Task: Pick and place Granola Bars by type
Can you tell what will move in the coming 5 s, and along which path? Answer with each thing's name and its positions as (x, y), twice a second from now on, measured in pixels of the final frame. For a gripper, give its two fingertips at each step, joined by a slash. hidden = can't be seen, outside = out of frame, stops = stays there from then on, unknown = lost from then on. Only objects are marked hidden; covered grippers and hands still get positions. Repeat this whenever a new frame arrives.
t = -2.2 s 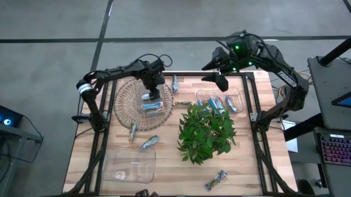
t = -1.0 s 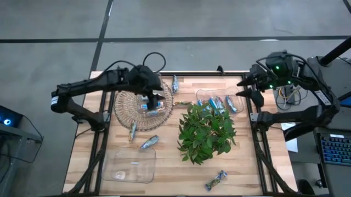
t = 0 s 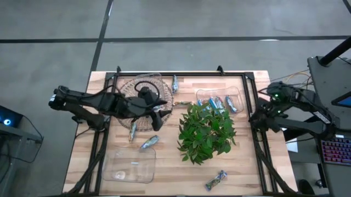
blue granola bar: (216, 181) (216, 181) (216, 181) (216, 181) (216, 181) (216, 181) (216, 181) (216, 180) (221, 174) (234, 159) (246, 144)
robot's left gripper: (168, 102)/(171, 110) (167, 105)/(171, 113) (167, 105)/(171, 113) (168, 106)/(171, 114) (168, 107)/(171, 114) (167, 105)/(170, 112) (167, 105)/(170, 113) (167, 107)/(170, 115) (166, 107)/(169, 115) (166, 107)/(170, 115) (162, 96)/(166, 104)
robot's right gripper: (251, 128)/(249, 122) (243, 127)/(241, 121) (238, 136)/(234, 129) (233, 155)/(230, 147) (235, 168)/(233, 159) (226, 177)/(223, 170) (223, 186)/(219, 178) (219, 179)/(217, 175) (224, 179)/(224, 179) (238, 165)/(238, 165) (238, 137)/(238, 137)

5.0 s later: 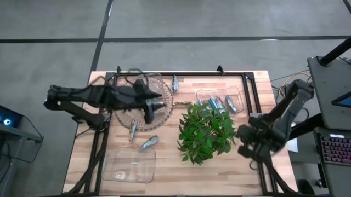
blue granola bar: (246, 144) (229, 106) (222, 85) (201, 73) (177, 62) (171, 62) (166, 62) (160, 74) (157, 88) (157, 113) (144, 131)
robot's left gripper: (162, 96)/(166, 104) (158, 81)/(161, 88) (159, 79)/(161, 86) (160, 67)/(162, 75) (161, 61)/(162, 68) (162, 57)/(164, 65) (166, 59)/(167, 64) (166, 61)/(166, 61) (157, 86)/(158, 86) (162, 111)/(162, 111) (147, 127)/(147, 127)
robot's right gripper: (238, 137)/(238, 137) (232, 109)/(232, 109) (229, 90)/(229, 90) (207, 78)/(207, 78) (183, 67)/(183, 67) (176, 66)/(176, 66) (172, 68)/(172, 68) (173, 71)/(174, 67) (201, 78)/(202, 70) (210, 75)/(210, 68) (211, 77)/(211, 71)

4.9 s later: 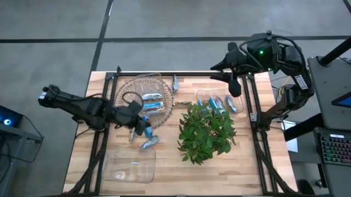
blue granola bar: (147, 127) (131, 146) (120, 159) (118, 166) (118, 167) (122, 166) stops
robot's left gripper: (151, 124)/(151, 124) (134, 141)/(134, 141) (122, 154)/(122, 154) (120, 161)/(120, 161) (120, 163)/(120, 163) (119, 163)/(123, 163) (130, 158)/(135, 159) (140, 145)/(143, 147) (145, 121)/(148, 126) (155, 103)/(158, 108) (160, 88)/(163, 94)
robot's right gripper: (211, 77)/(211, 70) (212, 78)/(212, 72) (214, 80)/(214, 74) (217, 80)/(217, 74) (218, 81)/(218, 75) (220, 84)/(219, 76) (234, 84)/(234, 77) (242, 92)/(241, 86) (238, 98)/(238, 93) (234, 101)/(233, 97) (231, 100)/(231, 96)

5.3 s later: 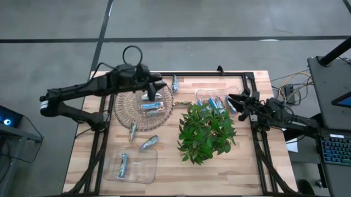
green granola bar: (183, 103) (183, 103) (183, 103) (183, 103) (183, 103) (183, 103) (183, 103) (179, 101) (171, 93) (154, 86) (150, 88)
robot's left gripper: (163, 79)/(166, 84) (172, 72)/(176, 77) (175, 84)/(177, 89) (177, 91)/(178, 97) (178, 97)/(178, 103) (180, 101)/(181, 106) (181, 103)/(181, 103) (176, 101)/(176, 101) (169, 90)/(169, 90) (153, 88)/(153, 88) (147, 90)/(147, 90)

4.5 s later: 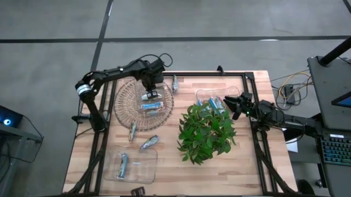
green granola bar: (154, 86) (150, 88) (149, 92) stops
robot's left gripper: (153, 88)/(153, 88) (147, 90)/(147, 90) (145, 93)/(146, 94) (145, 91)/(146, 95) (141, 84)/(147, 91) (137, 96)/(147, 100) (126, 113)/(136, 116) (126, 128)/(136, 130) (129, 132)/(139, 133) (129, 134)/(136, 134) (131, 134)/(131, 134)

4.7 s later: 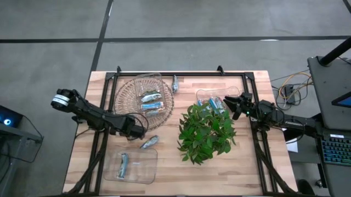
silver and orange granola bar: (132, 131) hidden hidden hidden (150, 85) (149, 82) (150, 83) (149, 85) (148, 87) stops
robot's left gripper: (130, 134)/(133, 134) (133, 134)/(133, 134) (137, 125)/(138, 125) (147, 107)/(148, 107) (148, 90)/(149, 90) (148, 84)/(148, 84) (149, 83)/(149, 84) (147, 88)/(147, 88) (144, 87)/(144, 87) (144, 84)/(145, 88) (142, 79)/(148, 83)

